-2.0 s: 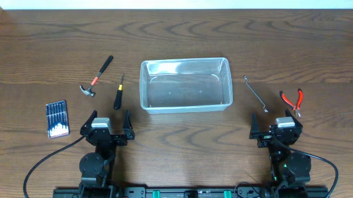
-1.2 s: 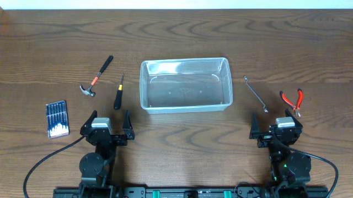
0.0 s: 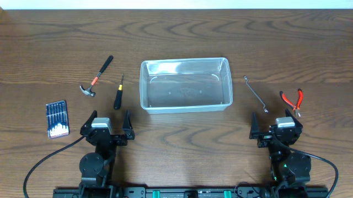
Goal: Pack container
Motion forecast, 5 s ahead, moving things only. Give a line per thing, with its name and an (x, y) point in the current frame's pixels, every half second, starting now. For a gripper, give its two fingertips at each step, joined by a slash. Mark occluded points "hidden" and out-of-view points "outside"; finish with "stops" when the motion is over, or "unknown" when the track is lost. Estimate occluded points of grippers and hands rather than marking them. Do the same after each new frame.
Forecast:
silver wrench: (256, 94) (256, 94) (256, 94) (256, 94) (256, 94) (256, 94) (256, 94) (256, 94) (258, 88) (259, 83) (253, 81)
robot's left gripper: (97, 112)/(126, 111) (97, 114)/(125, 111) (77, 94)/(112, 89) (82, 98)/(115, 93) stops
robot's right gripper: (254, 113)/(285, 110) (253, 112)/(283, 110) (263, 88)/(296, 87) (260, 81)/(290, 76) (251, 98)/(275, 90) (247, 106)/(268, 95) (245, 105)/(263, 92) (245, 101)/(257, 93) (248, 98)/(253, 95) (250, 94)/(250, 94) (260, 56)/(260, 56)

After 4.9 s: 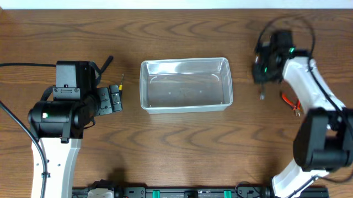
silver wrench: (261, 78) (222, 90) (195, 102) stops
robot's right gripper: (258, 73)/(258, 73) (205, 70)/(205, 70) (194, 98)/(194, 98) (195, 90)/(195, 90) (271, 42)/(306, 38) (288, 94)/(316, 92) (278, 103)/(297, 97) (275, 106)/(292, 100) (277, 107)/(289, 102) (278, 109)/(291, 104) (280, 110)/(289, 107)

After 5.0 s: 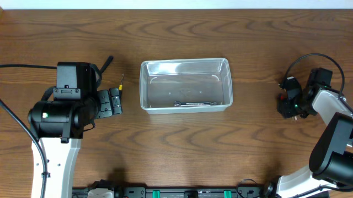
red-handled pliers: (290, 105) (288, 105) (279, 102) (242, 88) (205, 74) (207, 93) stops
robot's left gripper: (82, 104)/(115, 99) (82, 104)/(115, 99) (82, 104)/(115, 99) (82, 104)/(115, 99) (82, 104)/(115, 99) (82, 104)/(115, 99) (81, 98)/(115, 98) (96, 89)/(122, 89) (105, 100)/(129, 101) (107, 93)/(130, 94) (113, 96)/(123, 97)
robot's right gripper: (280, 110)/(289, 107) (282, 108)/(285, 107) (284, 100)/(285, 100) (237, 45)/(237, 44) (203, 81)/(203, 81) (203, 103)/(204, 87) (206, 78)/(212, 53) (261, 56)/(287, 39) (277, 54)/(307, 43) stops

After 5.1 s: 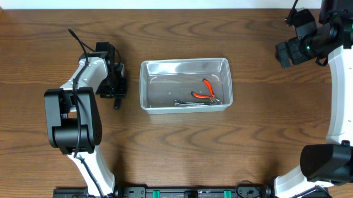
black and yellow screwdriver: (119, 93) (118, 75) (126, 62) (182, 80) (182, 96) (181, 91) (179, 93) stops
robot's left gripper: (114, 97)/(122, 97) (117, 100)/(118, 100) (129, 54)/(131, 54) (180, 81)/(181, 82) (177, 97)/(178, 100) (167, 70)/(174, 94) (70, 45)/(96, 64) (73, 75)/(95, 83) (84, 81)/(103, 89) (85, 82)/(104, 89) (91, 85)/(99, 88)

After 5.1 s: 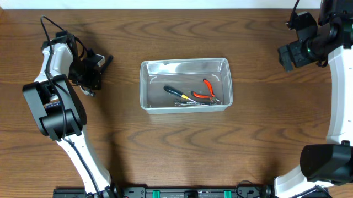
small claw hammer: (97, 76) (97, 76) (97, 76) (99, 74) (108, 68) (158, 72) (188, 80) (187, 94) (187, 97) stops
robot's left gripper: (91, 85)/(99, 88) (86, 84)/(95, 88) (87, 85)/(93, 87) (99, 87)/(99, 87) (102, 75)/(103, 75) (154, 65)/(155, 65) (176, 91)/(176, 92) (167, 85)/(173, 105) (146, 52)/(161, 80) (129, 57)/(148, 82) (125, 58)/(146, 83)

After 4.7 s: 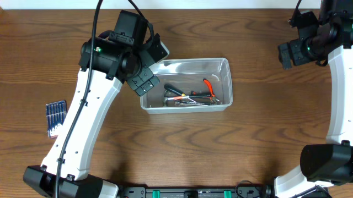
robot's left gripper: (129, 57)/(147, 82) (96, 58)/(125, 75) (18, 92)/(51, 86) (43, 114)/(70, 108) (42, 119)/(68, 114) (49, 121)/(74, 117) (49, 122)/(74, 118) (46, 123)/(69, 119) (48, 123)/(65, 120) (48, 123)/(64, 119) (71, 61)/(89, 62)
robot's right gripper: (280, 58)/(312, 50) (279, 59)/(311, 50) (277, 60)/(308, 52) (277, 61)/(308, 53) (277, 62)/(307, 54) (277, 64)/(307, 56) (277, 65)/(307, 57) (278, 69)/(308, 61) stops

